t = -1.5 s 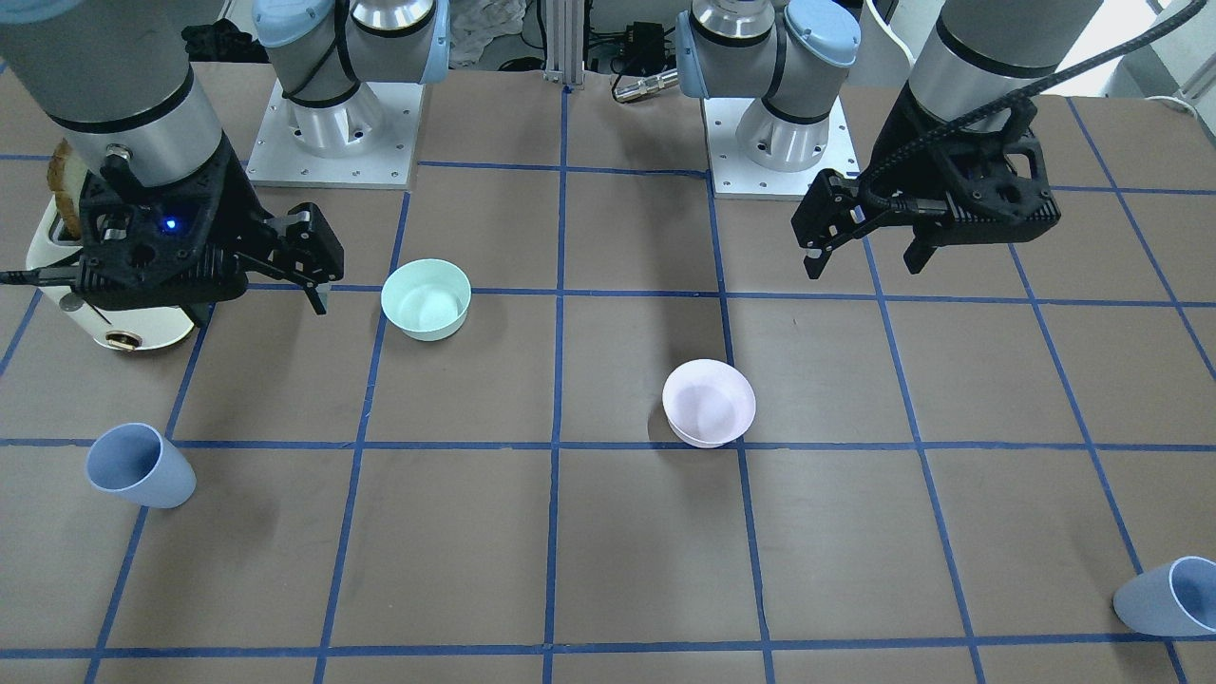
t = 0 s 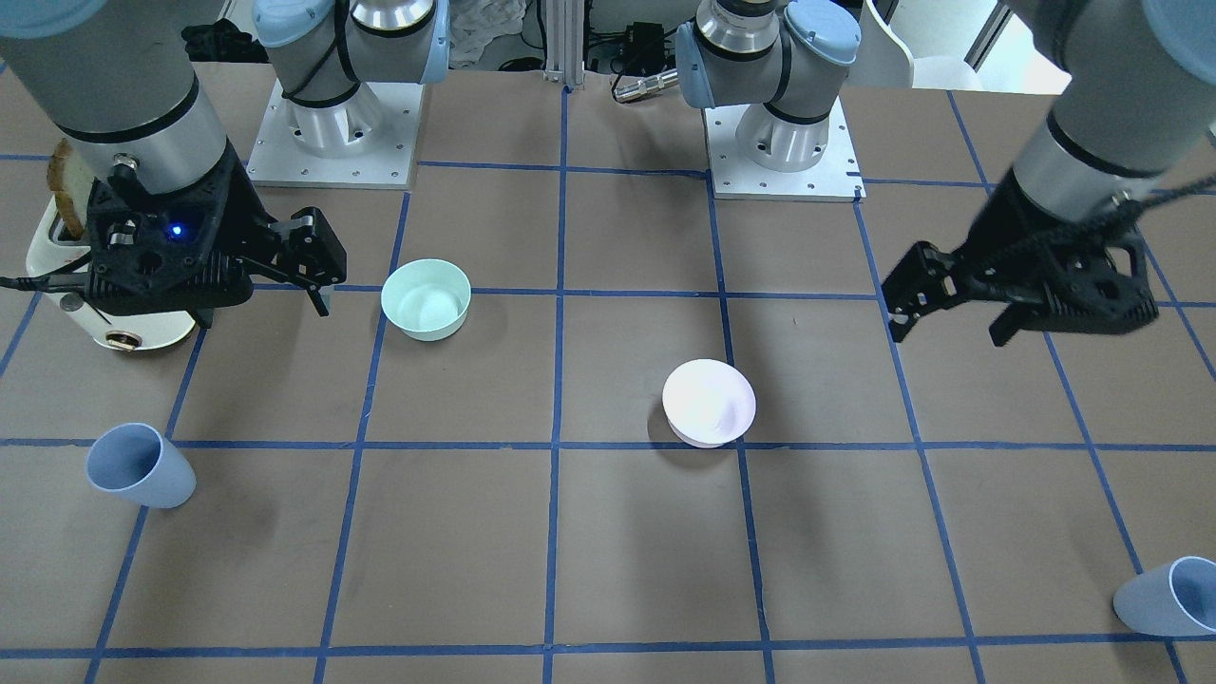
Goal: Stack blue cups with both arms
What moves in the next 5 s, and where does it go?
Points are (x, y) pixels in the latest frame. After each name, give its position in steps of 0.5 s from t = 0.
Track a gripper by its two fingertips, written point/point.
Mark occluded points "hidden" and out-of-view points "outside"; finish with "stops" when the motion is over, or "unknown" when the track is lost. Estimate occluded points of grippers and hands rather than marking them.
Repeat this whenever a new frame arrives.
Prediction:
blue cup: (1167, 598) (1167, 598) (1167, 598) (1167, 598) (1167, 598) (1167, 598) (1066, 598) (965, 598) (787, 581) (605, 563) (560, 581)
blue cup: (141, 466) (141, 466) (141, 466) (141, 466) (141, 466) (141, 466) (141, 466) (141, 466) (139, 466) (135, 464) (114, 452)
robot's left gripper: (988, 340)/(896, 336) (1132, 468)/(1046, 457) (1214, 533)/(1128, 517) (1210, 567)/(1130, 549) (1198, 584)/(1128, 567) (1168, 585)/(1149, 580) (1124, 588)/(1120, 587) (977, 577)/(973, 576) (731, 551)/(727, 551) (572, 543)/(568, 543) (524, 563)/(520, 563)
robot's right gripper: (322, 310)/(216, 321) (313, 316)/(206, 326) (217, 352)/(110, 360) (130, 396)/(23, 406) (71, 432)/outside (86, 441)/outside (108, 441)/(25, 441) (120, 450)/(50, 450) (121, 460)/(77, 461) (101, 462)/(98, 462) (77, 452)/(74, 452)

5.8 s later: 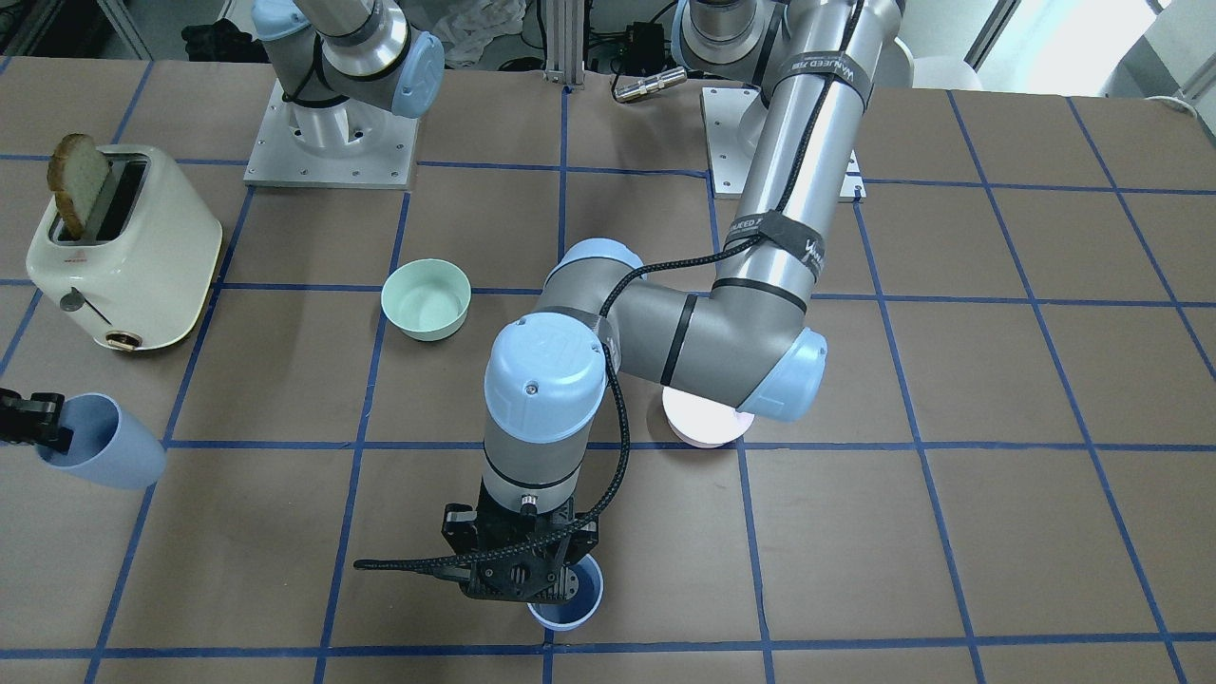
blue cup: (103, 441) (157, 434) (289, 478) (430, 528) (517, 552) (561, 560) (562, 564) (562, 568) stops
robot's left gripper: (537, 566)/(496, 563) (623, 463)/(523, 461) (741, 319)/(642, 324) (807, 267)/(715, 273) (847, 289)/(756, 296) stops
robot's right gripper: (65, 440)/(61, 441) (109, 430)/(104, 430) (251, 449)/(246, 449) (393, 517)/(388, 517) (501, 537)/(497, 537) (520, 549)/(516, 549) (522, 552)/(518, 552) (522, 555)/(518, 555) (525, 557)/(520, 556) (531, 564)/(510, 560) (478, 565)/(394, 556)

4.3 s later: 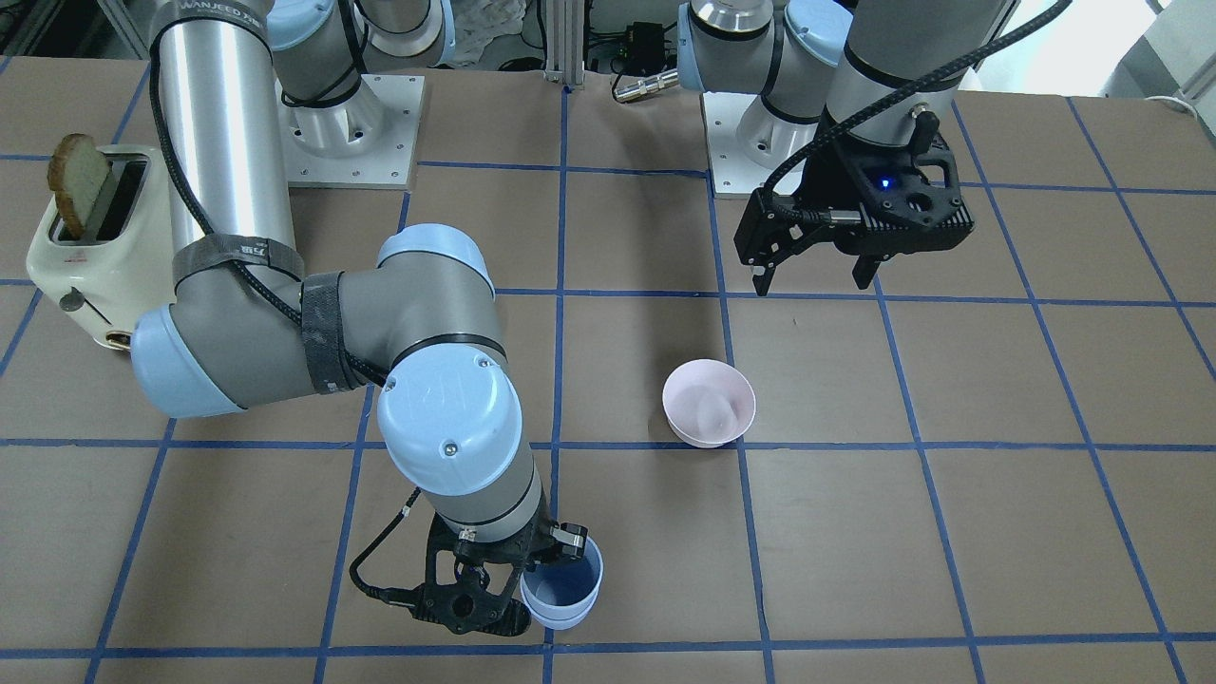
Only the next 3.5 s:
robot's right gripper: (529, 559)/(518, 557) (520, 575)/(466, 568) (364, 500)/(263, 499) (320, 326)/(220, 327) (337, 270)/(237, 273) (336, 276)/(233, 281) (337, 282)/(234, 288) (340, 284)/(238, 290)

